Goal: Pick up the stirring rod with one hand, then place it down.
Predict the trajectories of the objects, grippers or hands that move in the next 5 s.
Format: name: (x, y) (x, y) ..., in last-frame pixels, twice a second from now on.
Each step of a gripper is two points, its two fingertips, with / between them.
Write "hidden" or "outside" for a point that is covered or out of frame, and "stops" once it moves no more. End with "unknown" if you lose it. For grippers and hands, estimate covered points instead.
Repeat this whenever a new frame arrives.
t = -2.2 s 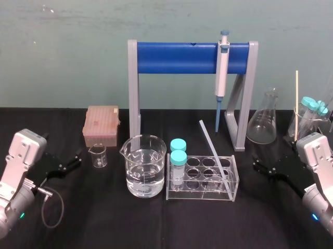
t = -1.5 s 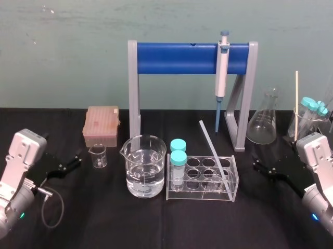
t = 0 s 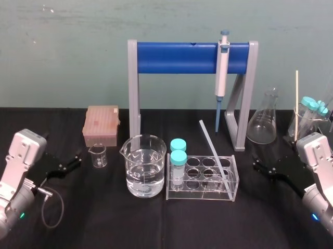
translucent white stirring rod: (216, 160) (216, 160) (216, 160) (216, 160) (216, 160) (216, 160) (216, 160) (216, 160) (216, 160) (216, 160) (218, 142)
robot's right gripper: (253, 155)/(281, 141) (253, 155)/(281, 141) (245, 146)/(273, 129) (221, 132)/(246, 112) (200, 135)/(221, 117) (187, 146)/(205, 132) (187, 146)/(206, 133) (190, 144)/(203, 134) (195, 141)/(200, 137) (198, 140)/(199, 139) (202, 125)/(203, 124)

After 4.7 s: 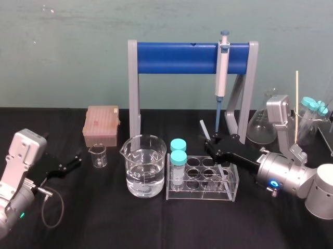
translucent white stirring rod: (216, 160) (219, 130) (233, 104) (239, 115) (239, 119) stops
robot's right gripper: (198, 139)/(200, 138) (203, 111)/(204, 110) (224, 77)/(226, 75) (229, 98)/(231, 96) stops

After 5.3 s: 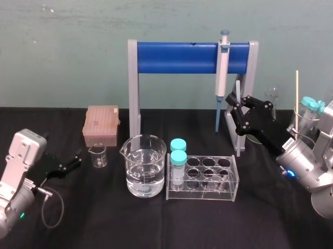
translucent white stirring rod: (238, 119) (235, 118) (232, 118) (227, 124) (224, 130) (222, 136) (219, 143) (217, 150) (216, 152) (216, 156) (216, 159)
robot's right gripper: (228, 97)/(230, 95) (229, 96)/(231, 94) (220, 97)/(222, 96) (214, 103)/(216, 102) (212, 109)/(214, 107) (210, 114)/(212, 112) (206, 122)/(208, 120) (201, 131)/(202, 129) (200, 132)/(202, 130) (200, 132)/(202, 129) (194, 135)/(204, 125)

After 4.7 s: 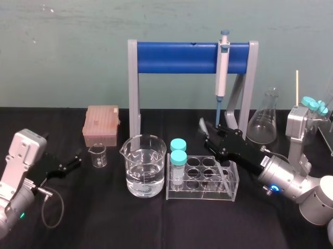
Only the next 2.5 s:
robot's right gripper: (197, 133)/(203, 127) (193, 137)/(206, 123) (191, 139)/(208, 122) (214, 107)/(239, 91) (236, 127)/(261, 116) (234, 136)/(257, 127)

